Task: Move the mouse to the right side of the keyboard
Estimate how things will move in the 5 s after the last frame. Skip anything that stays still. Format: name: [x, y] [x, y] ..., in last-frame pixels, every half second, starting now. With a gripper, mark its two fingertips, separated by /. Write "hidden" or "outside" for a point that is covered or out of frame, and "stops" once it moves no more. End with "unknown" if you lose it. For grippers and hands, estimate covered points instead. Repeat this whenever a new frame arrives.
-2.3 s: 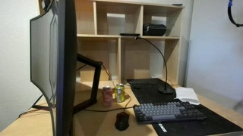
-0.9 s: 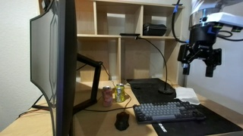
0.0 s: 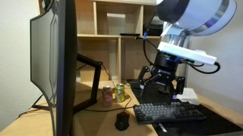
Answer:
gripper: [166, 102]/[143, 96] [146, 107]/[127, 98] [144, 108]/[124, 100] [134, 112]/[118, 104] [141, 115]/[123, 109] [132, 112]/[115, 104] [131, 111]/[115, 103] [130, 109]/[113, 101] [139, 88]/[123, 82] [140, 87]/[123, 81] [132, 111]/[116, 104]

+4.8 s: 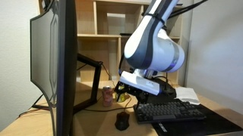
black wired mouse: [122, 121] [122, 121] [120, 120] [117, 119] [117, 119] [118, 118] [118, 117] [134, 93] [175, 88] [198, 91] [225, 93]
yellow soda can: [120, 93] [120, 93] [120, 93] hidden hidden hidden hidden [120, 93] [121, 96] [119, 106] [115, 112]
pink soda can: [107, 96] [107, 96] [107, 96] [107, 96] [107, 96] [107, 96] [107, 96] [107, 96] [108, 97] [110, 99] [116, 97]
gripper: [135, 106]/[118, 100] [128, 116]/[113, 109] [125, 118]/[111, 111] [123, 116]/[112, 112] [124, 117]/[110, 114] [124, 118]/[112, 115] [124, 115]/[112, 113] [134, 91]/[123, 88] [181, 85]/[168, 86] [200, 88]/[186, 89] [227, 91]/[211, 92]

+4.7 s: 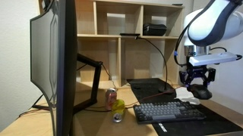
black wired mouse: [200, 92] [237, 94] [235, 100] [230, 106] [225, 112] [224, 111] [222, 110] [219, 108] [216, 107] stops
yellow soda can: [118, 111] [114, 113] [114, 114] [115, 115] stops
pink soda can: [111, 99] [118, 95] [122, 92] [126, 90] [129, 87] stops
white paper napkin: [187, 96] [187, 96] [187, 96] [187, 96] [187, 96] [185, 95] [184, 94] stops
gripper: [203, 89]/[189, 90] outside/[226, 92] [241, 103]/[224, 101] [231, 116]/[215, 111] [231, 114]/[216, 109] [230, 112]/[215, 107] [231, 115]/[211, 108] [226, 115]/[206, 108] [218, 113]/[205, 109] [224, 107]/[221, 107] [217, 99]/[204, 97]

